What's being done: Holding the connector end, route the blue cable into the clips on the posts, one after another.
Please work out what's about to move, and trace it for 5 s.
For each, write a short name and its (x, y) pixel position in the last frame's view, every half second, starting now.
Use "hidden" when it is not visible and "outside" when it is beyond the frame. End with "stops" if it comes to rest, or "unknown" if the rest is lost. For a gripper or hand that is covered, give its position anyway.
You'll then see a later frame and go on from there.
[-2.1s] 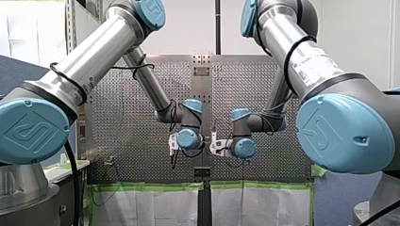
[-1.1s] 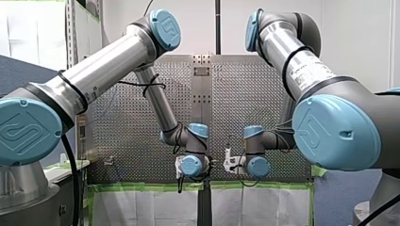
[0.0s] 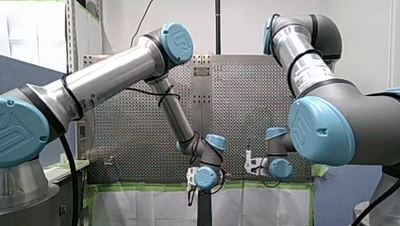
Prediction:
blue cable: (144, 124) (146, 124) (148, 124) (149, 124) (150, 124) (151, 124) (152, 124) (153, 124) stops
robot's left gripper: (222, 176) (230, 168) (232, 170) (235, 171) (238, 159) (239, 157) (237, 165) (236, 165) (238, 164) (240, 165) (239, 169)
robot's right gripper: (263, 165) (264, 167) (265, 166) (264, 166) (267, 165) (268, 172) (269, 172) (271, 172) (274, 170) (275, 167) (275, 166)

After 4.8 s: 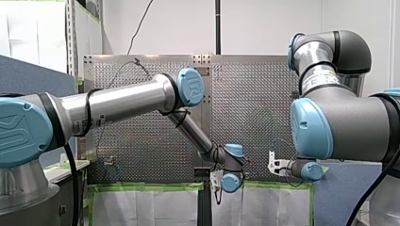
robot's left gripper: (240, 172) (242, 165) (242, 164) (245, 167) (246, 167) (246, 169) (245, 165) stops
robot's right gripper: (275, 166) (275, 164) (276, 162) (276, 163) (274, 165) (271, 161) (269, 160) (269, 159) (269, 156) (268, 153) (268, 153)

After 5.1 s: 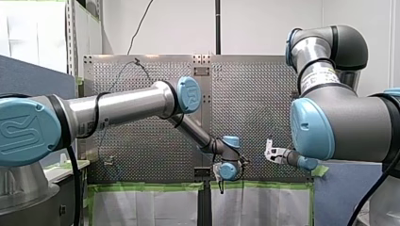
robot's left gripper: (242, 163) (242, 163) (240, 159) (236, 157) (235, 157) (234, 162) (239, 159) (239, 165) (240, 174) (246, 164) (246, 163)

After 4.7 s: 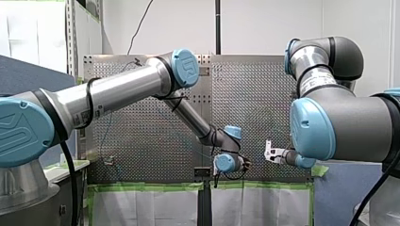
robot's left gripper: (246, 164) (245, 163) (245, 163) (246, 160) (239, 142) (228, 137) (224, 127) (218, 121) (211, 117) (206, 112) (197, 102)
robot's right gripper: (270, 154) (270, 154) (270, 154) (270, 154) (270, 154) (269, 154) (269, 155) (269, 155) (270, 155) (272, 152) (272, 140)

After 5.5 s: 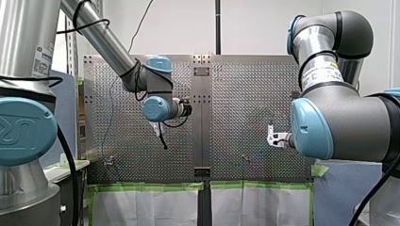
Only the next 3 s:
robot's left gripper: (189, 107) (186, 121) stops

